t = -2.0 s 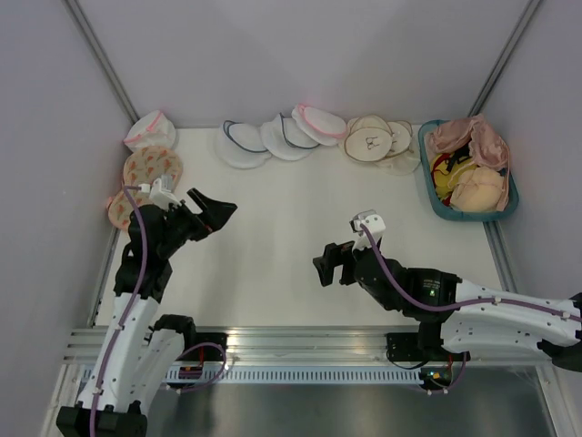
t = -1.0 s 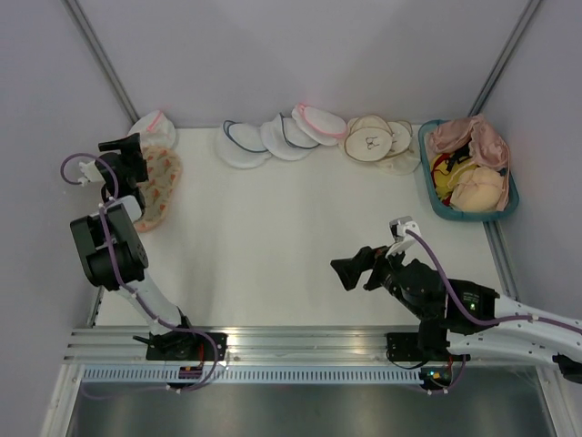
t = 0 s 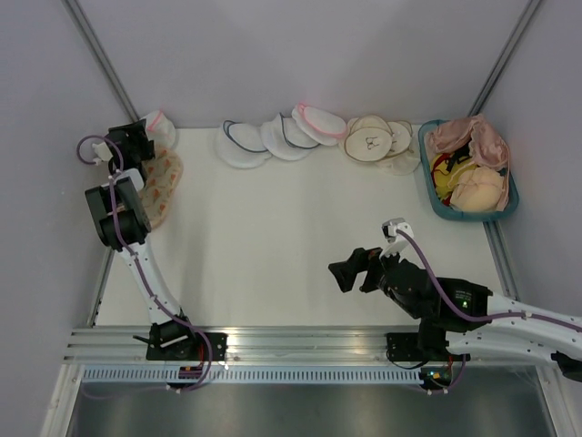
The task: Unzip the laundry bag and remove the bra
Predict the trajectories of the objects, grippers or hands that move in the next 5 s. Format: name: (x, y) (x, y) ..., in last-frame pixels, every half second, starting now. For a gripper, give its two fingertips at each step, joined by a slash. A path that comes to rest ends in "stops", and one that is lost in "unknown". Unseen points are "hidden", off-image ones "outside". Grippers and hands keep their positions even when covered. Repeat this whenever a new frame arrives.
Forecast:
white mesh laundry bag with pink zipper: (151, 132) (151, 132) (152, 132) (181, 135) (216, 140) (292, 208) (310, 270) (302, 286) (299, 283) stops
beige pouch with orange pattern: (145, 188) (145, 188) (145, 188) (151, 191) (157, 196) stops
robot's left gripper: (151, 141)/(144, 121) (155, 140)/(150, 124) (155, 132)/(155, 132) (161, 122)/(161, 122) (206, 109)/(206, 109) (283, 196)/(283, 196) (295, 281)/(295, 281) (281, 272)/(285, 274) (268, 290)/(286, 279) (267, 313)/(282, 294) (273, 313)/(285, 288)
robot's right gripper: (330, 265)/(357, 258) (331, 266)/(357, 259) (331, 269)/(356, 262) (328, 272)/(352, 263) (333, 273)/(356, 261) (341, 261)/(366, 252) (338, 252)/(368, 245) (331, 254)/(362, 247) (330, 254)/(361, 247) (336, 252)/(367, 247) (336, 253)/(368, 248)

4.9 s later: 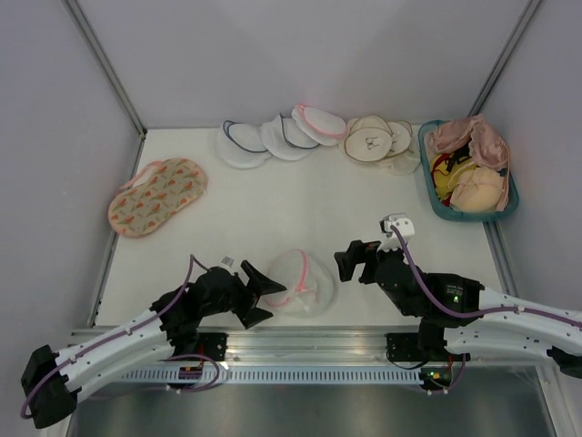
white mesh laundry bag with pink zipper: (300, 283) (308, 269) (310, 264) (311, 262) (319, 263) (322, 267) (316, 266) stops
robot's left gripper: (272, 312)/(284, 288) (291, 291)/(298, 266) (285, 269)/(290, 248) (276, 274)/(284, 254) (294, 259)/(296, 253) (300, 249)/(300, 249) (297, 244)/(297, 244) stops
robot's right gripper: (336, 253)/(368, 248) (337, 253)/(369, 248) (341, 254)/(372, 249) (339, 255)/(371, 250) (342, 255)/(372, 251) (338, 259)/(367, 254) (312, 283)/(332, 276) (302, 288)/(316, 282) (305, 274)/(317, 271) (303, 281)/(315, 277) (304, 290)/(316, 286)

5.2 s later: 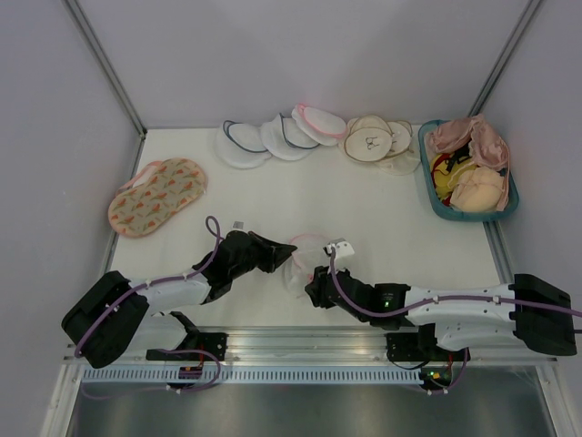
white mesh laundry bag with pink zipper: (312, 266) (311, 266) (310, 268) (307, 265) (306, 262) (312, 263) (311, 263) (312, 264) (312, 264) (301, 254) (306, 249)
robot's left gripper: (295, 248)/(295, 248) (296, 249)/(296, 249) (292, 251)/(292, 251) (279, 247)/(279, 247) (277, 229)/(285, 216) (291, 245)/(302, 231) (301, 266)/(316, 249) (323, 254)/(323, 254) (312, 243)/(312, 243) (296, 233)/(296, 233) (283, 223)/(295, 207)
robot's right gripper: (306, 287)/(316, 284) (313, 277)/(313, 277) (318, 282)/(318, 282) (334, 279)/(334, 279) (343, 274)/(343, 274) (330, 279)/(330, 279) (321, 281)/(321, 281) (317, 281)/(317, 281) (316, 283)/(316, 283) (330, 287)/(330, 287) (332, 278)/(332, 278)

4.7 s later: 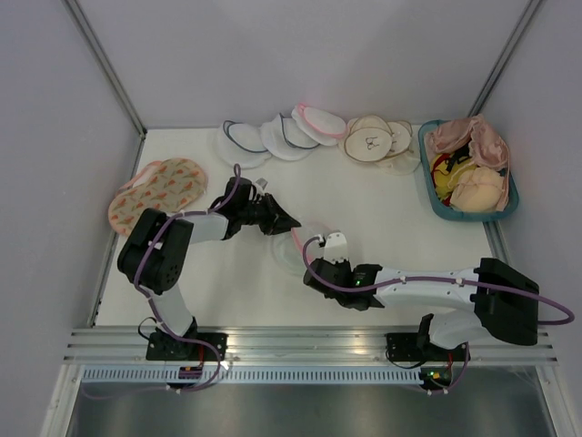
white mesh laundry bag with pink zipper: (305, 249) (306, 249) (324, 251) (328, 252) (332, 252) (335, 252) (330, 250) (321, 241) (316, 232) (312, 233) (307, 234)
robot's left gripper: (298, 226)/(299, 225) (287, 229)/(300, 216) (305, 260)/(321, 248) (297, 254)/(312, 241) (298, 270)/(314, 255) (321, 242)/(321, 242) (314, 236)/(314, 236) (294, 228)/(294, 228) (296, 223)/(296, 223) (278, 225)/(289, 209) (293, 259)/(306, 244)
robot's right gripper: (331, 280)/(331, 280) (328, 279)/(328, 279) (313, 277)/(313, 277) (316, 275)/(316, 275) (315, 275)/(315, 275) (313, 278)/(313, 278) (316, 281)/(316, 281) (333, 281)/(333, 281) (355, 250)/(355, 250) (353, 249)/(353, 249) (315, 261)/(315, 261)

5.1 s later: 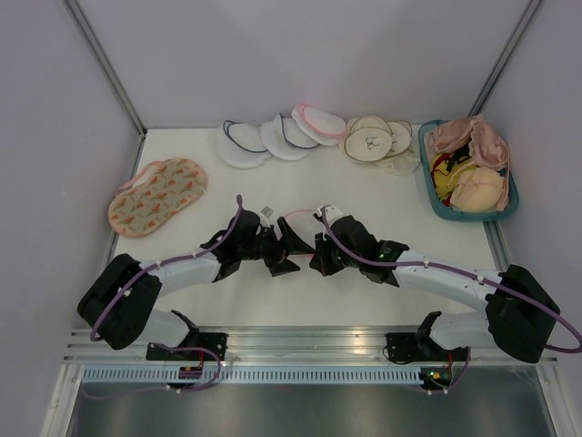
robot's left gripper: (300, 266)/(313, 250) (311, 249)/(316, 242) (310, 241)/(311, 240) (315, 243)/(315, 243) (304, 251)/(316, 236) (267, 252)/(282, 237) (238, 253)/(253, 237) (222, 258)/(236, 242) (215, 271)/(231, 254) (212, 280)/(229, 262) (206, 293)/(226, 275)
robot's right gripper: (311, 264)/(311, 264) (305, 269)/(305, 269) (326, 266)/(326, 266) (339, 256)/(339, 256) (347, 250)/(347, 250) (341, 257)/(371, 248) (279, 263)/(305, 245) (269, 259)/(290, 243) (277, 254)/(293, 242) (278, 258)/(293, 247) (279, 259)/(297, 244)

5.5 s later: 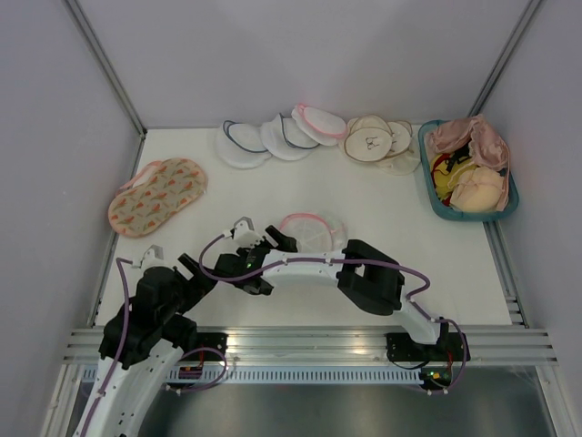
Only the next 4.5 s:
white mesh laundry bag with pink zipper: (312, 238) (312, 238) (311, 238) (317, 242) (319, 243) (319, 243) (323, 241) (321, 237) (326, 237) (334, 237)
robot's left gripper: (200, 290)/(219, 272) (194, 288)/(212, 270) (191, 287)/(209, 268) (188, 277)/(202, 258) (190, 284)/(205, 264) (189, 273)/(200, 252) (189, 271)/(200, 251) (208, 264)/(220, 245) (249, 245)/(267, 233) (279, 240)/(302, 237)
robot's right gripper: (275, 253)/(293, 240) (269, 252)/(285, 242) (261, 251)/(277, 245) (274, 262)/(287, 257) (286, 270)/(299, 264) (303, 275)/(312, 269) (321, 270)/(321, 270) (330, 250)/(330, 250) (372, 250)/(372, 250) (382, 247)/(382, 247)

